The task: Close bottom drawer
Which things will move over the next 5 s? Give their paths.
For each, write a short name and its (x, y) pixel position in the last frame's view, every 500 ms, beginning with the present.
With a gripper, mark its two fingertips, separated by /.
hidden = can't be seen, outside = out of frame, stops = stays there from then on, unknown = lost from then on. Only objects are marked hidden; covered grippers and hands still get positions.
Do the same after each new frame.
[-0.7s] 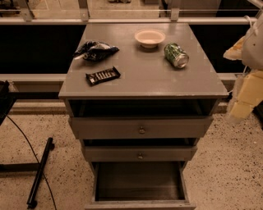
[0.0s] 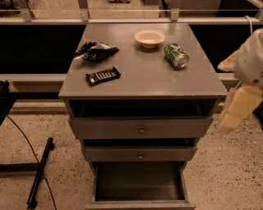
robot gripper: (218, 67)/(220, 130) (191, 102)/(193, 169) (179, 118)/(179, 184) (175, 124)/(173, 186) (169, 132)/(164, 185) (169, 133)/(165, 184) (162, 142)/(161, 190) (154, 156)/(156, 200) (150, 174)/(155, 208) (149, 175)/(155, 208) (150, 182)/(154, 208)

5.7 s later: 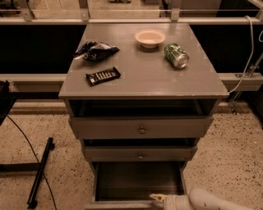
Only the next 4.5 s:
gray wooden drawer with metal knob: (140, 186) (140, 186) (140, 186) (140, 185) (140, 183) (140, 179) (140, 173) (139, 165) (139, 161) (139, 159)
robot gripper: (150, 196)/(152, 203) (153, 206)/(154, 208) outside outside outside (153, 202)/(152, 204) (152, 193)/(151, 195) (152, 183)/(151, 185) (152, 177)/(151, 179) (151, 174)/(150, 176)

